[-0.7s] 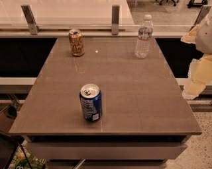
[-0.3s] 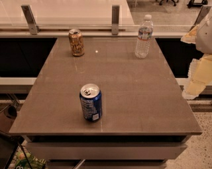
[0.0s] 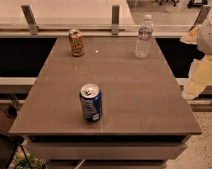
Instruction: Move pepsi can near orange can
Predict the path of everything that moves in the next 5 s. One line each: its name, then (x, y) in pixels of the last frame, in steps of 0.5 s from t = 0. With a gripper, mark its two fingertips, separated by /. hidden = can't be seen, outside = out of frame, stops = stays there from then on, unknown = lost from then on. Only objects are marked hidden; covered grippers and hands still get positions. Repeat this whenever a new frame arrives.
robot gripper: (184, 96)/(181, 40) (170, 98)/(167, 44) (152, 102)/(150, 50) (134, 110)/(132, 58) (121, 115)/(119, 64) (111, 119)/(108, 68) (100, 123)/(97, 72) (95, 118)/(93, 77) (89, 113)/(90, 83) (85, 110)/(87, 87) (85, 110)/(86, 87)

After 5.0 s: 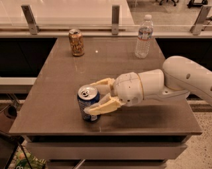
blue pepsi can: (89, 103) (97, 89) (106, 73) (113, 59) (117, 49) (119, 44) (115, 42) (107, 43) (101, 44) (97, 46) (97, 46)
robot gripper: (85, 110)/(86, 87) (92, 94)/(96, 74) (99, 76)/(106, 59) (105, 60)/(114, 46) (109, 49)/(118, 37) (112, 44)/(120, 34) (109, 42)/(116, 33) (100, 43)/(107, 34) (94, 44)/(101, 35) (91, 45)/(97, 36) (89, 47)/(97, 35)

